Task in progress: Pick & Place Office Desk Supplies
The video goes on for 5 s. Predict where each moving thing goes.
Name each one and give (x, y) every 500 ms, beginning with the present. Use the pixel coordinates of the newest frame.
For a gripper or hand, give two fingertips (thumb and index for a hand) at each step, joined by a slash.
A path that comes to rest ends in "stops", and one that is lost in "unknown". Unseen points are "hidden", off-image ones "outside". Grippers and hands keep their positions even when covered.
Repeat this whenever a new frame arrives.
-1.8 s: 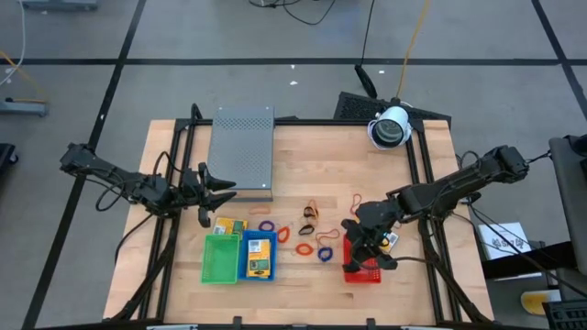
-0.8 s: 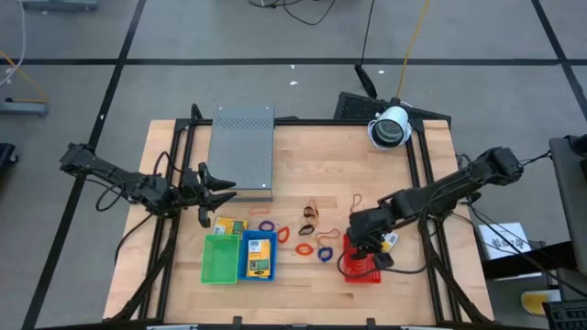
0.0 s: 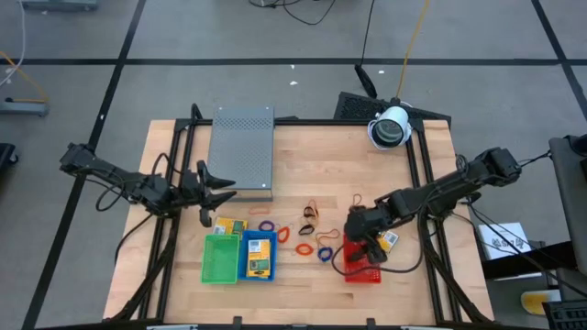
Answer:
left robot hand: (207, 225)/(237, 192) (218, 210)/(237, 173) (226, 207)/(245, 172) (225, 214)/(253, 184) (218, 222)/(254, 196) (219, 224)/(254, 200) stops
right robot hand: (360, 253)/(349, 249) (348, 236)/(327, 224) (338, 225)/(314, 204) (331, 226)/(307, 200) (329, 231)/(307, 210) (326, 229)/(310, 215) (318, 228)/(307, 219) (310, 229)/(300, 221) (314, 229)/(303, 222) (339, 231)/(331, 225) (357, 242)/(350, 235)
robot's left gripper: (235, 182)/(236, 191) (232, 159)/(236, 168) (240, 158)/(244, 166) (254, 179)/(254, 188) (254, 191)/(253, 200) (254, 189)/(254, 198) (254, 190)/(254, 199) (254, 190)/(254, 199) (253, 192)/(254, 199) stops
robot's right gripper: (355, 251)/(351, 240) (323, 219)/(322, 209) (316, 211)/(315, 203) (303, 207)/(303, 199) (308, 215)/(309, 209) (310, 212)/(311, 206) (305, 215)/(306, 210) (301, 218)/(301, 217) (293, 223)/(293, 223) (330, 229)/(330, 229) (350, 233)/(350, 233)

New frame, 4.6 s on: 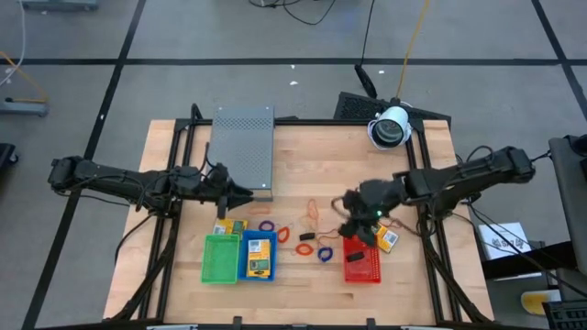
right robot hand: (348, 235)/(339, 230) (360, 244)/(352, 237) (358, 252)/(350, 250) (361, 258)/(349, 255) (361, 250)/(339, 239) (361, 240)/(329, 222) (350, 243)/(320, 223) (332, 241)/(315, 226) (322, 240)/(312, 230) (319, 244)/(309, 233) (315, 246)/(307, 234)
robot's right gripper: (340, 234)/(340, 234) (349, 237)/(349, 237) (355, 245)/(355, 245) (353, 262)/(353, 256) (342, 252)/(339, 246) (335, 207)/(331, 202) (319, 221)/(320, 214) (311, 234)/(311, 227) (311, 218)/(313, 211) (310, 239)/(311, 232) (310, 243)/(311, 234)

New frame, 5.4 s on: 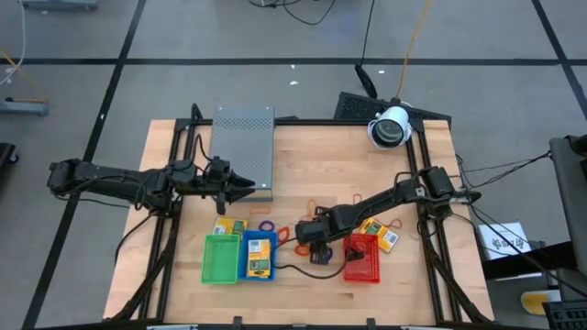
right robot hand: (312, 245)/(305, 234) (310, 242)/(305, 234) (309, 240)/(305, 235) (333, 246)/(327, 240) (353, 252)/(347, 246) (359, 253)/(353, 247) (362, 261)/(350, 245) (360, 270)/(335, 246) (349, 271)/(315, 248) (325, 264)/(300, 250) (310, 259)/(298, 250)
robot's right gripper: (312, 246)/(314, 234) (309, 243)/(310, 236) (308, 237)/(308, 236) (327, 242)/(327, 242) (351, 248)/(351, 248) (359, 251)/(360, 250) (361, 258)/(364, 251) (349, 253)/(352, 246) (312, 246)/(312, 238) (295, 249)/(295, 244) (296, 258)/(295, 249)

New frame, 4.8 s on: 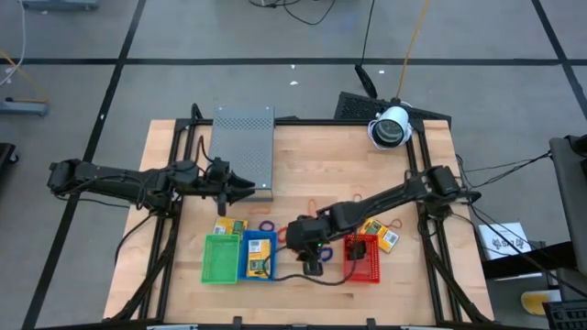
red hair tie: hidden hidden hidden (304, 249) (304, 250) (301, 257) (297, 264) (263, 255) (231, 246) (224, 253) (224, 250)
left robot hand: (222, 215)/(255, 191) (223, 215)/(255, 191) (223, 215)/(255, 191) (224, 214)/(255, 191) (224, 214)/(255, 191) (223, 213)/(255, 190) (222, 213)/(255, 189) (220, 207)/(254, 180) (218, 202)/(253, 172) stops
right robot hand: (310, 260)/(297, 250) (310, 257)/(299, 249) (311, 254)/(302, 248) (311, 252)/(304, 247) (309, 252)/(304, 248) (307, 257)/(300, 253) (305, 261)/(295, 258) (271, 251)/(263, 249) (240, 243)/(231, 240) (232, 249)/(224, 247) (233, 247)/(224, 245)
robot's left gripper: (255, 185)/(255, 191) (254, 187)/(254, 193) (254, 185)/(255, 191) (254, 184)/(255, 190) (254, 184)/(255, 190) (254, 184)/(255, 190) (255, 184)/(255, 189) (254, 179)/(253, 185) (252, 164)/(251, 170) stops
robot's right gripper: (296, 259)/(295, 252) (298, 253)/(297, 244) (301, 249)/(301, 241) (304, 247)/(304, 239) (307, 247)/(307, 242) (300, 253)/(300, 252) (296, 258)/(296, 258) (270, 228)/(270, 228) (230, 240)/(230, 240) (225, 248)/(225, 248) (226, 244)/(226, 244)

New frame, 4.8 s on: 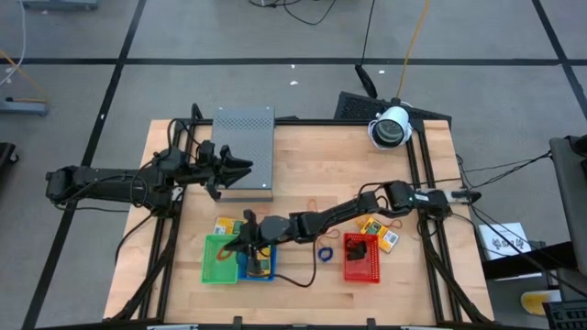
left robot hand: (216, 200)/(252, 170) (216, 200)/(252, 170) (217, 200)/(252, 170) (216, 201)/(252, 173) (211, 200)/(249, 173) (216, 200)/(257, 176) (253, 212)/(281, 195) (286, 220)/(300, 206) (305, 219)/(311, 203) (308, 214)/(314, 203) (311, 208)/(317, 202)
right robot hand: (233, 249)/(224, 247) (233, 244)/(225, 240) (236, 247)/(226, 238) (240, 251)/(226, 234) (267, 255)/(249, 227) (312, 247)/(295, 205) (353, 220)/(344, 175) (375, 202)/(372, 158) (381, 200)/(378, 155) stops
robot's left gripper: (251, 163)/(249, 169) (252, 162)/(250, 168) (252, 163)/(250, 169) (252, 166)/(250, 173) (253, 174)/(251, 183) (256, 164)/(254, 174) (292, 183)/(291, 192) (301, 205)/(301, 214) (309, 209)/(315, 214) (309, 205)/(316, 208) (309, 193)/(313, 195)
robot's right gripper: (225, 246)/(225, 246) (226, 240)/(226, 240) (227, 243)/(227, 240) (224, 242)/(225, 235) (244, 238)/(245, 229) (296, 201)/(301, 193) (354, 168)/(360, 163) (376, 156)/(382, 151) stops

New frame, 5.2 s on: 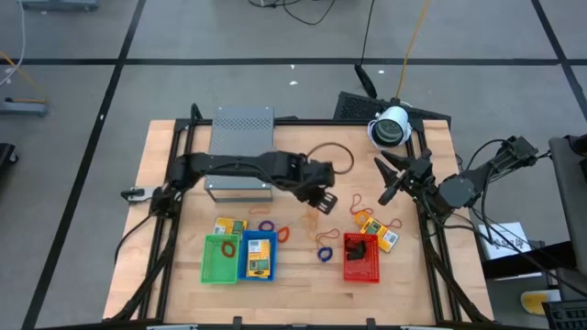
left robot hand: (312, 206)/(318, 202) (309, 209)/(317, 206) (309, 212)/(316, 209) (310, 214)/(316, 212) (311, 214)/(316, 213) (311, 215)/(315, 213) (311, 215)/(315, 214) (312, 215)/(315, 214) (312, 214)/(315, 212) stops
robot's left gripper: (317, 198)/(320, 201) (304, 203)/(307, 206) (303, 204)/(309, 209) (305, 207)/(313, 213) (308, 206)/(316, 212) (306, 206)/(315, 212) (304, 209)/(312, 214) (303, 208)/(312, 214) (305, 210)/(310, 214) (312, 216)/(313, 216) (321, 215)/(321, 215)

